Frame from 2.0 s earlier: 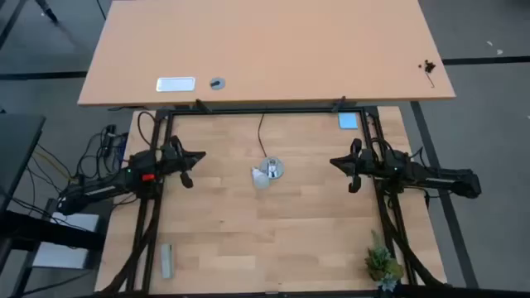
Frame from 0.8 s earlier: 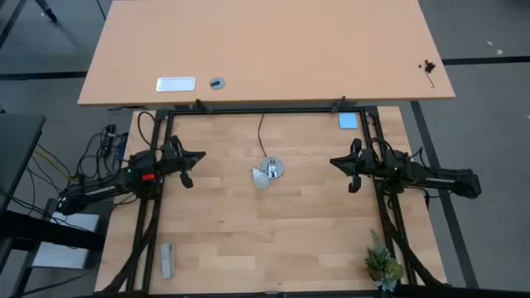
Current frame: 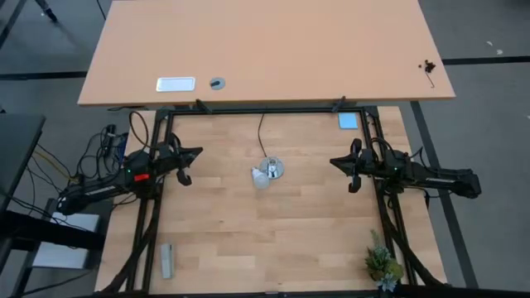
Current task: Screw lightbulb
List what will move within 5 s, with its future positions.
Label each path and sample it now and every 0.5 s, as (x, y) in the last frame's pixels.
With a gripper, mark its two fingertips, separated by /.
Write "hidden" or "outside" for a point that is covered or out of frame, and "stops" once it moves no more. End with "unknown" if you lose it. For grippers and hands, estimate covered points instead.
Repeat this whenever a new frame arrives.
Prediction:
robot's left gripper: (202, 149)/(202, 149) (202, 149)/(202, 149) (202, 149)/(202, 149) (202, 149)/(202, 149) (202, 149)/(202, 149) (202, 149)/(202, 149) (202, 148)/(202, 148) (203, 149)/(203, 150) (204, 150)/(204, 150) (208, 153)/(208, 153) (212, 160)/(212, 161)
robot's right gripper: (330, 161)/(330, 160) (332, 154)/(332, 153) (346, 141)/(346, 140) (344, 140)/(344, 139) (318, 147)/(318, 145) (278, 163)/(280, 156) (258, 183)/(264, 171) (256, 191)/(267, 177) (255, 188)/(267, 175) (254, 182)/(266, 170) (252, 185)/(261, 174)

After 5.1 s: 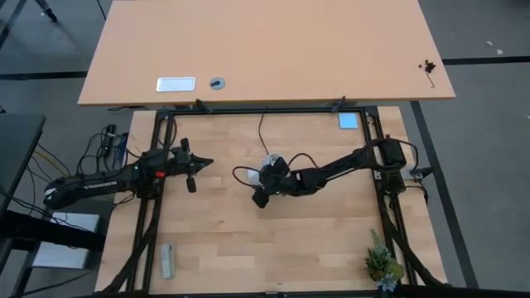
white light bulb: (256, 176) (251, 185) (251, 189) (251, 191) (250, 192) (250, 193) (250, 193) (252, 187) (256, 175) (260, 164) (260, 150)
robot's left gripper: (213, 162)/(213, 162) (220, 169)/(220, 174) (235, 175)/(232, 184) (242, 184)/(239, 193) (242, 186)/(239, 195) (243, 187)/(240, 196) (245, 189)/(242, 197) (245, 190)/(243, 195) (253, 180)/(252, 186) (259, 161)/(258, 167) (259, 147)/(258, 154)
robot's right gripper: (251, 186)/(259, 175) (250, 194)/(253, 179) (253, 199)/(255, 183) (253, 201)/(254, 185) (252, 200)/(253, 185) (253, 202)/(254, 187) (254, 203)/(254, 187) (254, 202)/(255, 187) (261, 191)/(261, 174) (280, 158)/(282, 138) (281, 155)/(285, 136)

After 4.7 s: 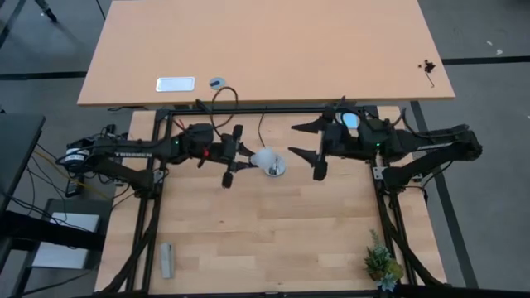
white light bulb: (262, 159) (260, 144) (266, 137) (269, 137) (270, 139) (271, 138) (274, 138) (270, 152) (278, 151) (276, 153) (276, 155)
robot's left gripper: (260, 157)/(259, 163) (259, 143)/(258, 149) (265, 137)/(265, 142) (269, 139)/(268, 145) (268, 142)/(268, 147) (267, 141)/(267, 149) (262, 142)/(262, 150) (257, 151)/(257, 152) (256, 151)/(256, 151) stops
robot's right gripper: (288, 148)/(291, 128) (279, 156)/(283, 139) (271, 150)/(277, 135) (264, 149)/(268, 132) (259, 144)/(264, 128) (259, 140)/(264, 124) (262, 143)/(267, 128) (261, 156)/(266, 143) (269, 153)/(275, 141) (266, 156)/(271, 144) (266, 157)/(272, 146)

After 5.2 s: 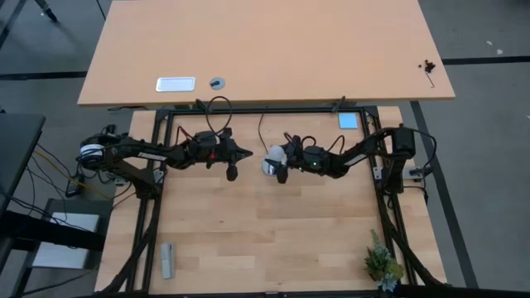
robot's left gripper: (252, 153)/(252, 153) (252, 153)/(252, 153) (252, 153)/(252, 153) (252, 154)/(252, 154) (252, 154)/(252, 154) (253, 158)/(253, 158) (253, 158)/(253, 158) (252, 158)/(252, 158) (252, 158)/(252, 158) (261, 161)/(261, 161) (264, 163)/(264, 163)
robot's right gripper: (265, 160)/(271, 148) (262, 161)/(267, 150) (262, 160)/(270, 146) (261, 160)/(269, 144) (267, 150)/(276, 133) (272, 153)/(277, 140) (270, 158)/(274, 141) (273, 159)/(276, 144) (269, 159)/(273, 147) (267, 155)/(270, 141) (271, 155)/(274, 141)

